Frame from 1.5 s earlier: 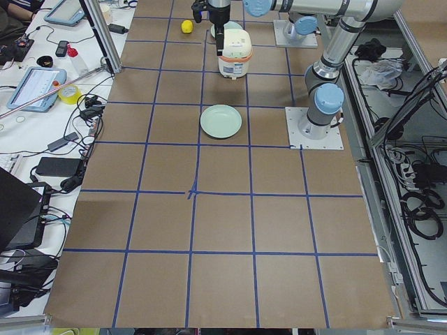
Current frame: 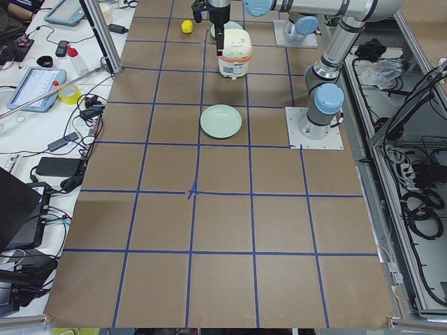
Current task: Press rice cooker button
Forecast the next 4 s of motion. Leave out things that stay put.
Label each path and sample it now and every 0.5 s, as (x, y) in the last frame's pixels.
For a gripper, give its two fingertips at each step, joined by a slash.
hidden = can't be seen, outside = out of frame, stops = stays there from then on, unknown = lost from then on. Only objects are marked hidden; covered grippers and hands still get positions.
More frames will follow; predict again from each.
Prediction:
white rice cooker lid: (235, 42) (235, 42) (235, 42) (235, 42) (236, 41) (236, 38) (237, 35) (238, 33) (238, 31)
right gripper: (219, 21)/(220, 21) (224, 21)/(225, 21) (228, 25)/(229, 25) (231, 29)/(233, 29) (230, 30)/(232, 30) (228, 26)/(229, 26) (225, 24)/(226, 24) (222, 22)/(223, 22) (220, 21)/(221, 21)

